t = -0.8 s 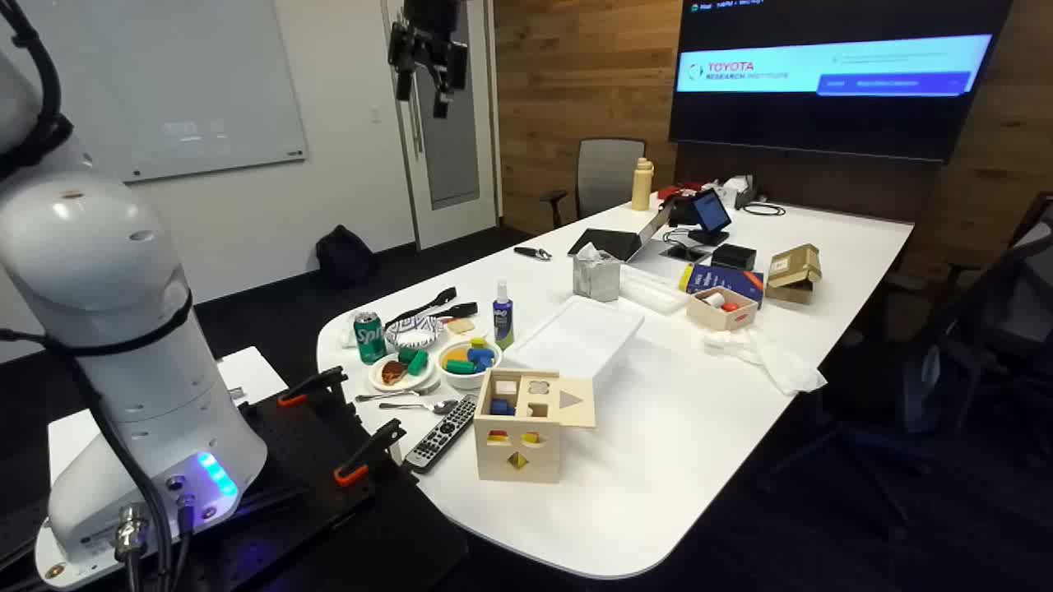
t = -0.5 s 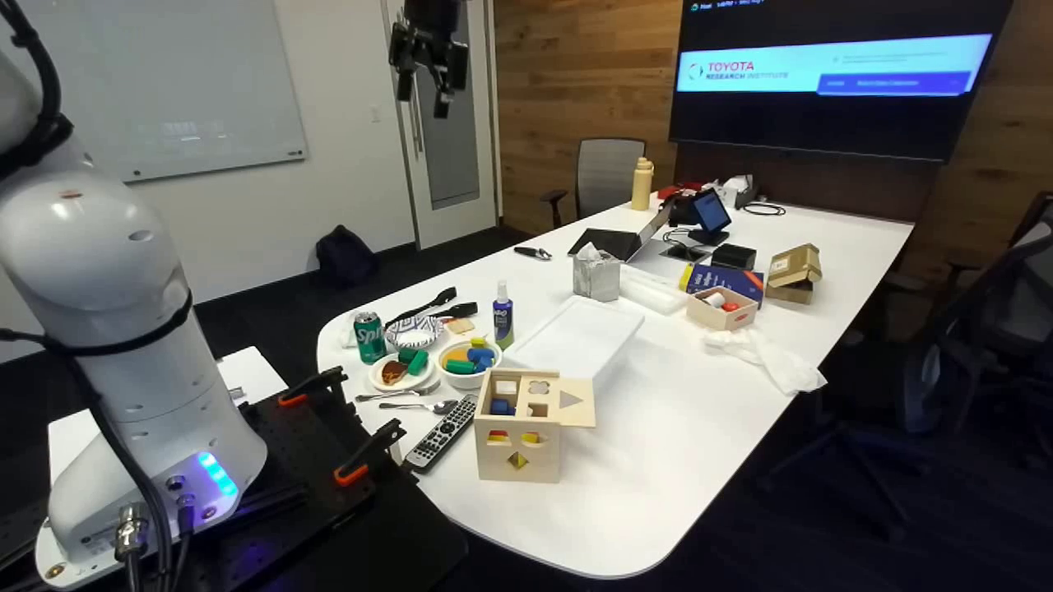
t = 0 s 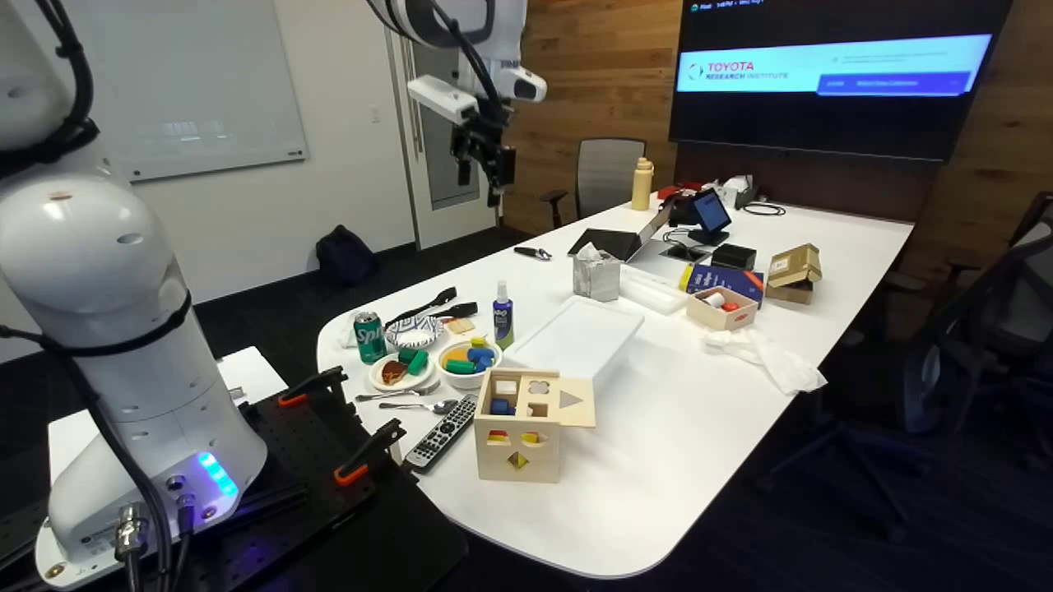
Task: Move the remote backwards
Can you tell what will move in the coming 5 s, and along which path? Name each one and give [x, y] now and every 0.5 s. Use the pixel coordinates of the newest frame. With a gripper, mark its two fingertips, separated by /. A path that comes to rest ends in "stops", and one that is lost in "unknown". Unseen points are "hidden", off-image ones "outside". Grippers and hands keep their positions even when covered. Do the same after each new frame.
gripper: [493, 205]/[465, 185] [489, 292]/[469, 265] [453, 334]/[449, 300] [441, 345]/[450, 310] [427, 360]/[447, 329] [433, 375]/[454, 351] [441, 382]/[448, 375] [442, 397]/[442, 397] [446, 411]/[446, 411] [448, 419]/[448, 419] [448, 424]/[449, 423]

